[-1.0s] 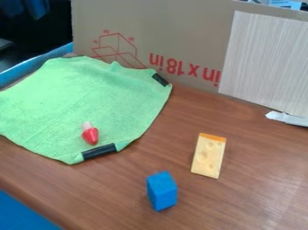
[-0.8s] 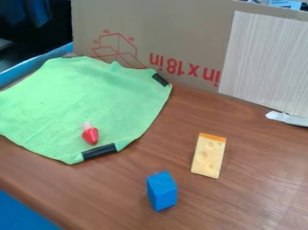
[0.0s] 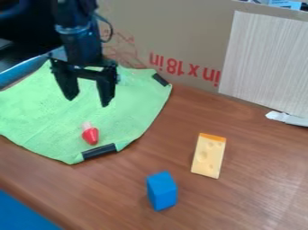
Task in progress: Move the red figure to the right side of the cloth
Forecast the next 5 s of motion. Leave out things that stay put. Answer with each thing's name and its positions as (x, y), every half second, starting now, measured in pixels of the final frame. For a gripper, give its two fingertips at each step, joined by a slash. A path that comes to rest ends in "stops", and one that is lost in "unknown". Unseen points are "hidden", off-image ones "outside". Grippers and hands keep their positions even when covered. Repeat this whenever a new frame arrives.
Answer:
red toy mushroom: (90, 134) (90, 134) (90, 134) (84, 142) (78, 149) (75, 153) (74, 153) (74, 153) (74, 153) (76, 149) (90, 129)
robot gripper: (70, 99)/(104, 106) (61, 114)/(97, 117) (52, 121)/(89, 122) (62, 130)/(86, 131) (71, 140)/(84, 140) (75, 136)/(82, 136) (70, 131)/(85, 130) (57, 141)/(91, 137) (50, 153)/(89, 148) (57, 155)/(87, 150) (75, 134)/(101, 130)

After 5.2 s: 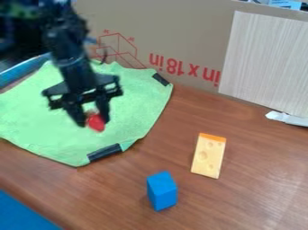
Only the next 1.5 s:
red toy mushroom: (95, 121) (166, 106) (205, 112) (219, 115)
robot gripper: (82, 126)/(106, 122) (154, 110)/(176, 106) (192, 114)/(216, 111) (199, 112)/(233, 107)

